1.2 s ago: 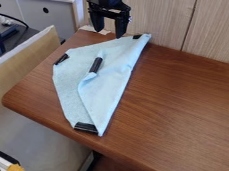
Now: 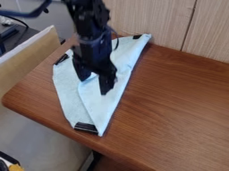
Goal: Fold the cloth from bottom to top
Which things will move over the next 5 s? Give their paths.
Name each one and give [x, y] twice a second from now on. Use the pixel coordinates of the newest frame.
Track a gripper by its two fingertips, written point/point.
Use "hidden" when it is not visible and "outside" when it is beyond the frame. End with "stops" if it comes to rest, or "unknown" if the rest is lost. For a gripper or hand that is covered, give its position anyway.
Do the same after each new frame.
light blue cloth: [97, 76] [97, 76] [97, 77] [98, 77] [100, 73] [103, 65] [105, 63] [107, 62] stops
black robot gripper: [83, 81]/[103, 95] [78, 104]/[98, 119] [77, 122]/[96, 138] [82, 125]/[93, 134] [87, 112]/[93, 116] [93, 79]/[97, 80] [102, 60]/[108, 63] [106, 59]/[116, 63] [101, 48]/[114, 53] [92, 35]/[110, 42] [88, 27]/[107, 35]

